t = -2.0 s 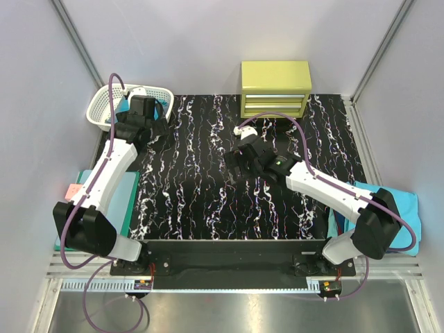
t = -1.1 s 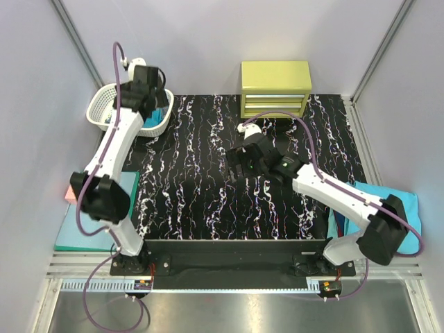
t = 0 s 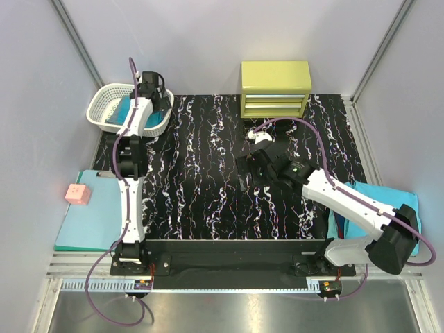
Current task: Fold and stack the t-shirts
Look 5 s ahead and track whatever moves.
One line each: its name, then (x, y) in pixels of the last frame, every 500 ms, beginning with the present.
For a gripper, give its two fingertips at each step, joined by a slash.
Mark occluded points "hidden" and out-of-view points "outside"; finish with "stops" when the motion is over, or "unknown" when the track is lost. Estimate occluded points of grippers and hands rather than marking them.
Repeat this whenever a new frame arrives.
teal t-shirt: (142, 112) (142, 112) (142, 112) (148, 112) (167, 109) (173, 131) (198, 183) (205, 197) stops
robot's left gripper: (146, 115)/(164, 109) (150, 114)/(157, 111) (147, 116)/(161, 111) (154, 115)/(155, 115) (166, 98)/(166, 98) (169, 101)/(169, 101) (200, 168)/(200, 168) (171, 169)/(199, 166) (161, 168)/(189, 163) (149, 181)/(177, 177) (143, 192)/(171, 187)
robot's right gripper: (240, 182)/(263, 176) (239, 182)/(262, 177) (239, 182)/(262, 177) (240, 183)/(263, 178) (237, 182)/(260, 177) (238, 175)/(261, 170) (241, 173)/(264, 167) (246, 177)/(269, 171) (227, 202)/(249, 191) (197, 218)/(220, 205) (204, 217)/(225, 208)

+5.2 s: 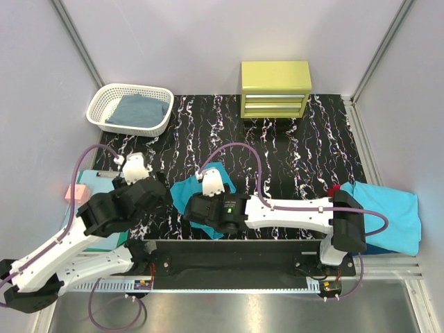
teal t-shirt: (204, 197) (204, 197) (204, 197) (204, 197) (213, 193) (238, 180) (258, 173) (266, 182) stops
robot's left gripper: (140, 194)/(168, 189) (136, 197)/(163, 189) (134, 198)/(162, 189) (135, 199)/(162, 190) (139, 197)/(167, 191) (155, 183)/(182, 179) (176, 183)/(201, 183) (188, 180)/(213, 181) (194, 177)/(218, 178) (205, 180)/(223, 182) (208, 184)/(220, 186)
robot's right gripper: (207, 211)/(223, 205) (196, 221)/(211, 215) (201, 224)/(213, 220) (213, 220)/(213, 220) (220, 145)/(220, 145) (272, 127)/(272, 127) (299, 139)/(299, 139) (284, 152)/(294, 153) (277, 184)/(283, 184) (276, 194)/(281, 194) (276, 193)/(281, 193)

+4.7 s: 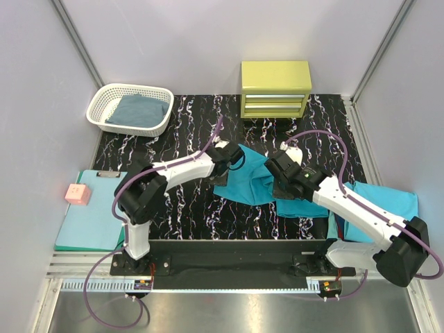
teal t-shirt: (267, 184) (266, 184) (256, 185) (222, 181) (202, 181) (200, 185) (200, 185) (200, 185) (200, 185) (199, 176) (204, 170)
robot's left gripper: (209, 182)/(218, 184) (211, 185)/(219, 187) (203, 176)/(203, 176) (167, 154)/(167, 154) (166, 141)/(166, 141) (154, 153)/(177, 149) (164, 189)/(178, 187) (168, 195)/(181, 193) (176, 188)/(176, 188) (182, 149)/(182, 149) (189, 144)/(207, 144)
robot's right gripper: (276, 193)/(281, 194) (276, 193)/(281, 193) (276, 192)/(281, 193) (263, 192)/(272, 192) (239, 205)/(250, 202) (235, 208)/(246, 205) (233, 207)/(244, 204) (234, 203)/(245, 200) (241, 203)/(252, 200) (242, 205)/(254, 201) (246, 207)/(257, 204)

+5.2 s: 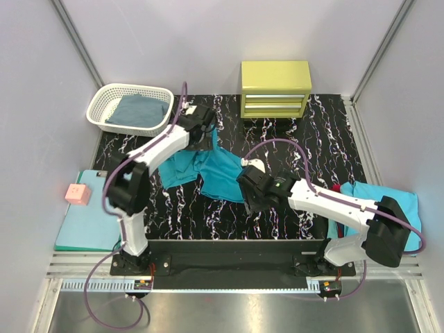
robot's left gripper: (180, 150)/(203, 149) (184, 174)/(199, 173) (194, 169)/(204, 168) (189, 170)/(196, 169) (188, 174)/(194, 173) (190, 174)/(191, 174) (185, 163)/(185, 163) (182, 160)/(182, 160) (177, 132)/(177, 132) (175, 136)/(175, 136) (175, 138)/(175, 138)
robot's right gripper: (248, 209)/(259, 205) (247, 210)/(258, 206) (250, 209)/(262, 206) (255, 213)/(267, 210) (256, 213)/(267, 210) (256, 213)/(267, 210) (252, 213)/(263, 210) (239, 211)/(251, 207) (214, 201)/(226, 198) (199, 204)/(209, 200) (202, 204)/(212, 200)

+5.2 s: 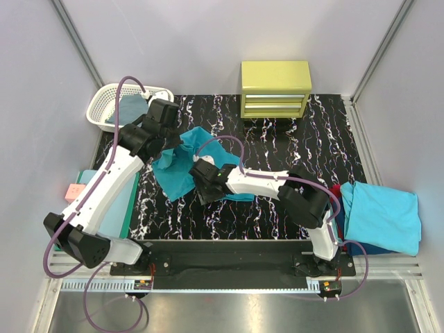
teal t-shirt: (198, 167) (197, 166) (196, 165) (196, 165) (196, 166) (208, 160) (221, 153) (226, 154) (223, 166) (212, 177) (200, 184)
robot's left gripper: (175, 139)/(175, 139) (173, 141)/(173, 141) (173, 142)/(173, 142) (174, 142)/(174, 142) (173, 144)/(173, 144) (167, 130)/(167, 130) (143, 115)/(143, 115) (124, 115)/(124, 115) (140, 128)/(140, 128) (148, 131)/(148, 131) (153, 131)/(153, 131)
robot's right gripper: (203, 201)/(213, 198) (215, 197)/(215, 196) (213, 195)/(226, 191) (205, 193)/(219, 188) (220, 192)/(220, 192) (256, 121)/(256, 121) (316, 109)/(316, 109) (343, 118)/(343, 118) (314, 137)/(314, 137) (298, 139)/(307, 140) (273, 155)/(287, 155)

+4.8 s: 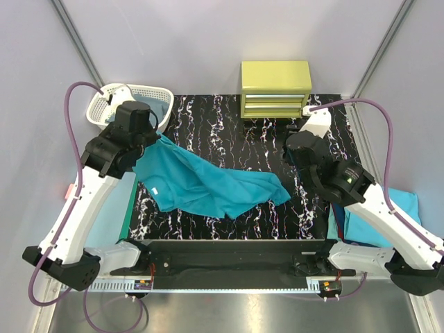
teal t-shirt: (203, 184) (196, 184) (194, 185) (194, 185) (194, 185) (194, 185) (194, 185) (194, 184) (210, 165) (227, 153) (238, 158)
robot's left gripper: (150, 130)/(150, 130) (157, 134)/(157, 134) (160, 137)/(160, 137) (161, 145)/(161, 145) (160, 147)/(160, 147) (160, 148)/(160, 148) (161, 148)/(161, 148) (160, 148)/(160, 148) (153, 120)/(153, 120) (139, 102)/(139, 102) (129, 117)/(129, 117)
robot's right gripper: (284, 142)/(300, 143) (249, 187)/(261, 184) (228, 218)/(237, 213) (212, 226)/(222, 220) (203, 221)/(211, 214) (208, 217)/(212, 214) (216, 216)/(216, 216) (220, 198)/(220, 198) (266, 119)/(266, 119) (346, 97)/(346, 97) (351, 111)/(351, 111)

